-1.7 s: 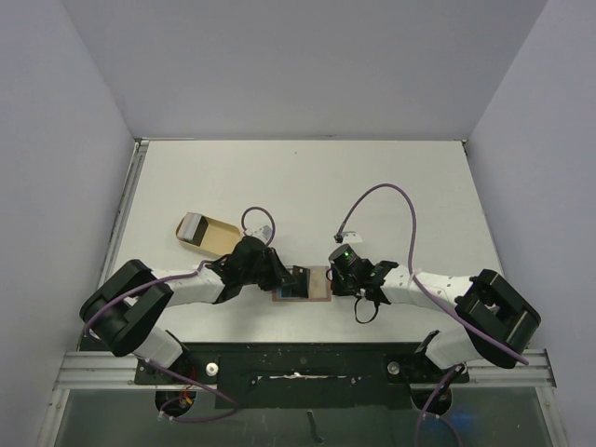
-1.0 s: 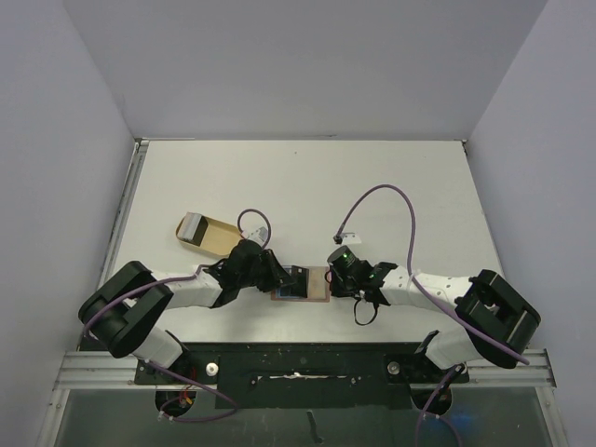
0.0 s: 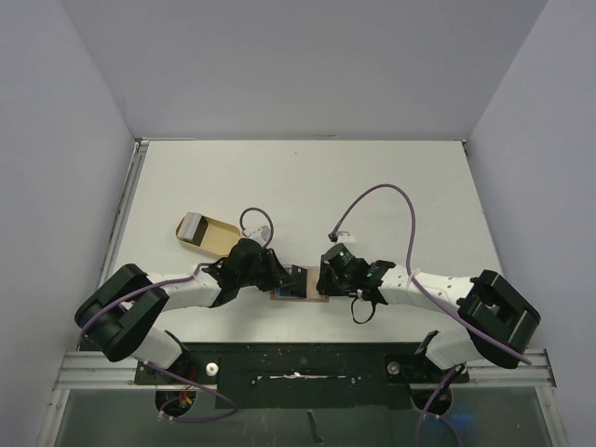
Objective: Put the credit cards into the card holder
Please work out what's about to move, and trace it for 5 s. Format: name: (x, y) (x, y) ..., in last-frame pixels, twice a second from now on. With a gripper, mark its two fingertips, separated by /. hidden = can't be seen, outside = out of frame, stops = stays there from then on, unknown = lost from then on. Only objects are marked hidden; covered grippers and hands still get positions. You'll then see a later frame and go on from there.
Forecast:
black credit card: (298, 282) (297, 283) (297, 283) (295, 284) (295, 283) (297, 282) (300, 282) (304, 282) (305, 282) (309, 283) (313, 283)
robot's left gripper: (295, 281)/(295, 281) (294, 283)/(294, 283) (293, 283)/(293, 283) (290, 286)/(290, 286) (291, 284)/(291, 284) (291, 282)/(291, 282) (297, 282)/(297, 282) (292, 278)/(298, 275) (293, 275)/(300, 273) (300, 276)/(307, 274) (306, 278)/(312, 276)
robot's right gripper: (318, 288)/(323, 288) (321, 290)/(323, 290) (320, 289)/(322, 289) (320, 289)/(321, 289) (320, 289)/(321, 289) (320, 289)/(321, 289) (320, 289)/(321, 289) (321, 289)/(326, 289) (326, 278)/(339, 278) (332, 281)/(335, 281) (334, 284)/(335, 284)

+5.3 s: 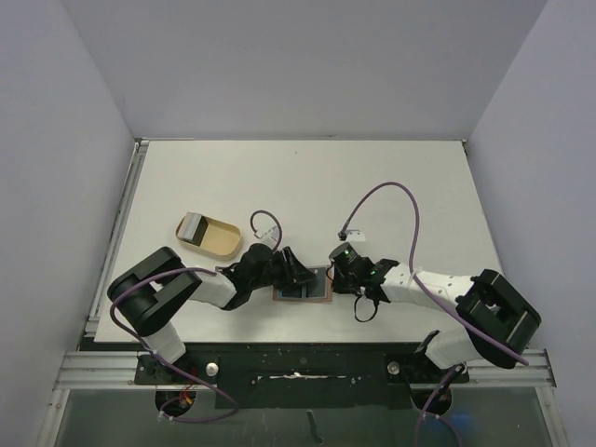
robot's left gripper: (309, 279)/(315, 276) (297, 278)/(305, 276) (269, 273)/(282, 270) (272, 277)/(284, 274) (284, 272)/(295, 267) (304, 273)/(311, 270) (306, 277)/(312, 275) (309, 274)/(316, 272) (306, 275)/(311, 274) (292, 272)/(302, 271) (288, 284)/(298, 283)
robot's right gripper: (334, 284)/(335, 284) (334, 286)/(335, 286) (334, 285)/(335, 285) (334, 285)/(335, 285) (333, 285)/(334, 285) (328, 284)/(329, 284) (326, 281)/(330, 281) (328, 279)/(333, 279) (327, 279)/(335, 280) (322, 287)/(333, 287) (320, 285)/(323, 285)

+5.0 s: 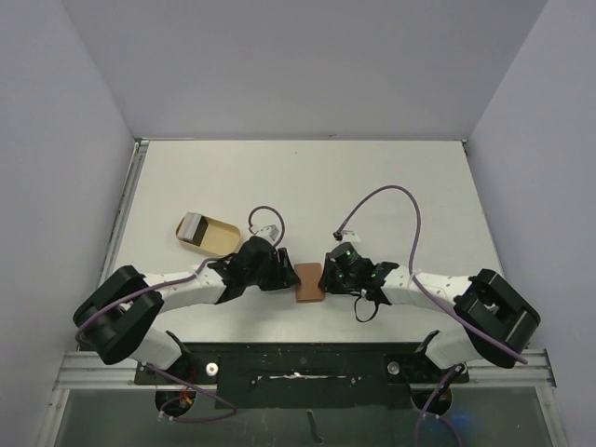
robot's left gripper: (288, 282)/(299, 281) (293, 280)/(300, 280) (294, 279)/(299, 279) (297, 271)/(302, 270) (305, 272)/(309, 271) stops
robot's right gripper: (320, 285)/(323, 285) (317, 285)/(327, 285) (320, 276)/(331, 278) (321, 273)/(328, 275) (322, 277)/(330, 279) stops

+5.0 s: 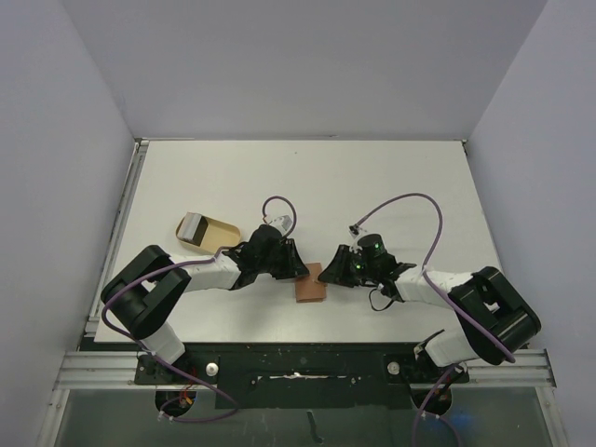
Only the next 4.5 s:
robot's left gripper: (305, 272)/(308, 272) (305, 272)/(308, 272) (305, 273)/(308, 272) (305, 272)/(308, 272) (304, 264)/(307, 264) (294, 271)/(297, 270) (287, 277)/(289, 277) (282, 268)/(289, 266) (265, 241)/(285, 240) (244, 223)/(265, 224)
robot's right gripper: (319, 278)/(322, 279) (316, 278)/(318, 279) (313, 278)/(315, 278) (312, 278)/(315, 278) (311, 278)/(313, 278) (311, 278)/(312, 278) (310, 278)/(311, 278) (313, 280)/(318, 280) (315, 255)/(345, 256) (333, 234)/(365, 237)

